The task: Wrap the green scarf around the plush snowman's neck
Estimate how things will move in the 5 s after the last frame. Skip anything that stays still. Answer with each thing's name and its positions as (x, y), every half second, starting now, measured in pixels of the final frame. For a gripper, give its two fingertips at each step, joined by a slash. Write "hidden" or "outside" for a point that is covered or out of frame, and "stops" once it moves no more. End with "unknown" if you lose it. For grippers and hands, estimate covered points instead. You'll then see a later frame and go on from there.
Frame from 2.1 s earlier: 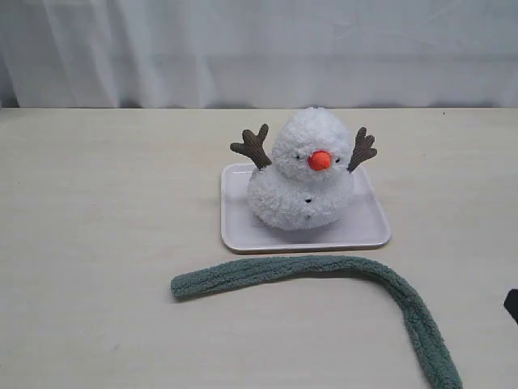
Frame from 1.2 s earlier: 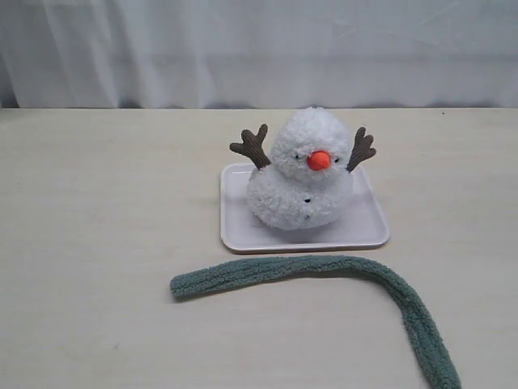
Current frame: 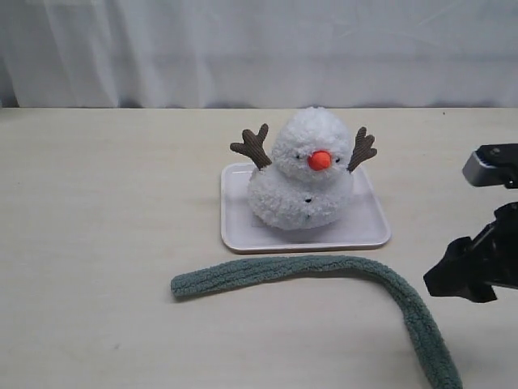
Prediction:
green scarf: (338, 284) (338, 284) (338, 284) (324, 266) (287, 223) (287, 182) (265, 134) (293, 122) (296, 127) (304, 139) (311, 152)
robot's right gripper: (428, 285)/(473, 273) (412, 308)/(453, 297) (382, 310)/(415, 295) (388, 290)/(391, 289) (325, 180)/(327, 176) (275, 82)/(277, 76) (299, 53)/(301, 48) (294, 42)/(296, 38) (315, 42)/(318, 39) (340, 102)/(342, 99) (359, 122)/(362, 121)

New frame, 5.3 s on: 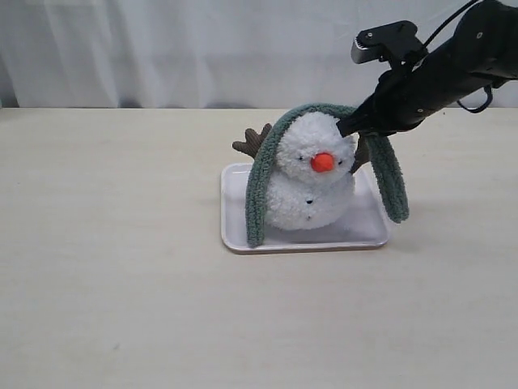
green scarf: (316, 160) (309, 158) (308, 168) (298, 178) (291, 182) stops
white plush snowman: (304, 174) (304, 173) (302, 176) (296, 182) stops
white rectangular tray: (303, 208) (303, 208) (303, 208) (297, 214) (291, 218) stops
robot's right gripper: (358, 131)/(361, 130) (349, 124)/(351, 123) (340, 145)/(343, 144) (332, 164)/(340, 163) (325, 168)/(350, 165) (337, 145)/(364, 141) (349, 228)/(375, 220) (337, 234)/(354, 228) (339, 223)/(342, 222) (347, 245)/(380, 233) (332, 242)/(363, 230)

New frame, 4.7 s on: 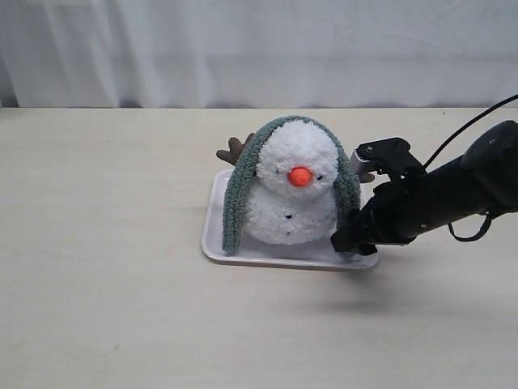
green scarf: (291, 182) (290, 182) (288, 182) (286, 185) (287, 193) (288, 191) (290, 188) stops
robot's right gripper: (332, 243)/(363, 231) (337, 241)/(358, 233) (335, 236)/(338, 235) (325, 257)/(327, 256) (328, 275)/(330, 275) (312, 269)/(340, 266) (357, 234)/(392, 227) (230, 244)/(268, 217) (168, 249)/(206, 217) (239, 172)/(267, 144) (193, 221)/(240, 201)

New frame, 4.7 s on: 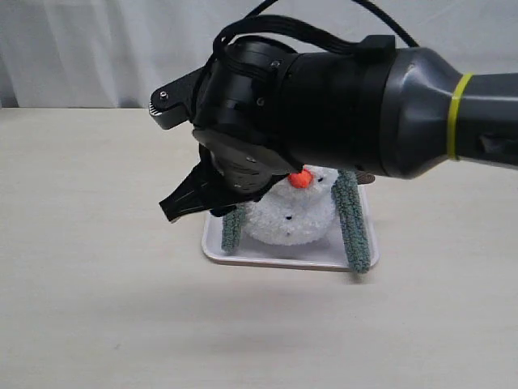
green scarf: (293, 187) (293, 187) (293, 187) (294, 184) (295, 181) (299, 180) (307, 186) stops
robot's right gripper: (219, 197)/(255, 177) (195, 218)/(243, 201) (207, 202)/(252, 191) (198, 203)/(237, 195) (219, 211)/(229, 209) (247, 210)/(250, 209) (283, 233)/(286, 231) (310, 253)/(313, 250) (268, 213)/(271, 211) (273, 115)/(276, 115) (264, 134)/(267, 134)

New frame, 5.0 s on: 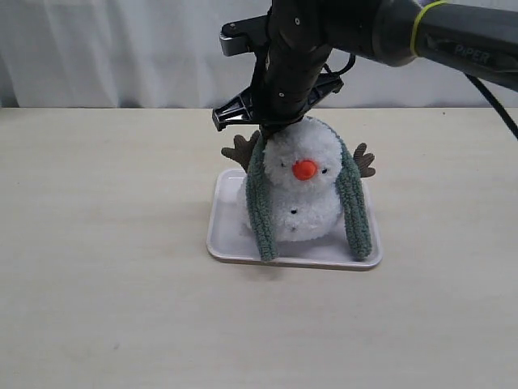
green scarf: (306, 189) (309, 196) (306, 190) (306, 190) (308, 207) (309, 207) (309, 207) (309, 208) (310, 208) (311, 209) (306, 213)
white plush snowman: (298, 182) (303, 188) (299, 183) (299, 183) (303, 199) stops
white rectangular tray: (293, 220) (293, 220) (293, 220) (293, 220) (295, 224) (300, 231) stops
robot's right gripper: (264, 134)/(267, 134) (268, 155)/(270, 154) (268, 122)/(270, 121) (302, 120)/(305, 119) (291, 154)/(294, 153) (289, 114)/(292, 113) (356, 123)/(363, 121) (357, 237)/(398, 224) (348, 242)/(378, 230) (368, 238)/(371, 236) (357, 271)/(360, 270)

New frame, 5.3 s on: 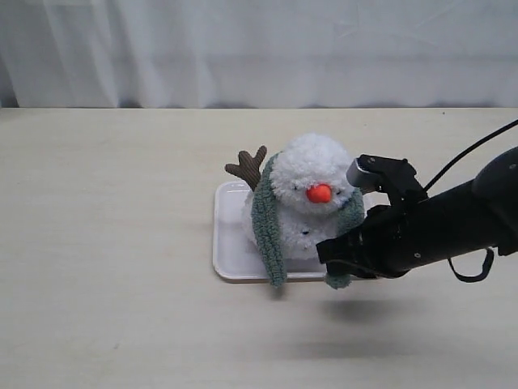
green scarf: (303, 216) (301, 219) (306, 216) (307, 216) (309, 216) (311, 216) (314, 217) (318, 218) (326, 217) (325, 220) (312, 218)
robot's right gripper: (329, 267)/(331, 266) (307, 285)/(330, 286) (316, 322)/(356, 312) (328, 346)/(373, 342) (248, 293)/(291, 274) (256, 282)/(297, 266) (276, 275)/(280, 274) (271, 275)/(275, 272) (343, 265)/(345, 262) (345, 282)/(348, 278) (348, 279)/(380, 248)

